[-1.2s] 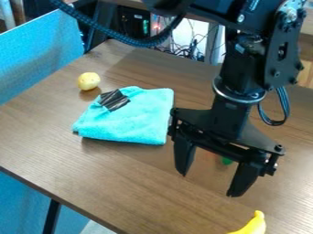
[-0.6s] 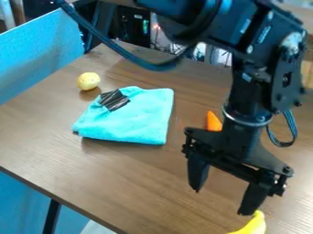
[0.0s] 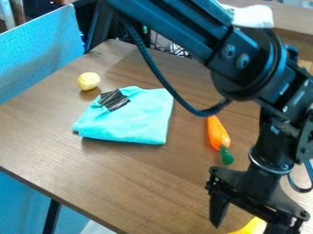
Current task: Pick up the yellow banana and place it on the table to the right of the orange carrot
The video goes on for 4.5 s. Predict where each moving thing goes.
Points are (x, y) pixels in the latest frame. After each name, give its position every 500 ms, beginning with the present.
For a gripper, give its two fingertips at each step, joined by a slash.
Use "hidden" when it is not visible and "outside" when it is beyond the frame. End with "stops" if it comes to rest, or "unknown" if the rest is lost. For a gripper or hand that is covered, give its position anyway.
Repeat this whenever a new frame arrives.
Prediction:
yellow banana: (249, 231) (249, 231) (248, 230) hidden hidden (307, 139) (292, 145) (276, 150) (278, 156) (279, 158)
black robot gripper: (217, 228)/(264, 232) (220, 232)/(261, 232) (224, 232)/(254, 232) outside outside (296, 145)/(310, 155) (279, 152)/(297, 161) (263, 159)/(283, 168) (264, 162)/(290, 176) (258, 163)/(293, 181)

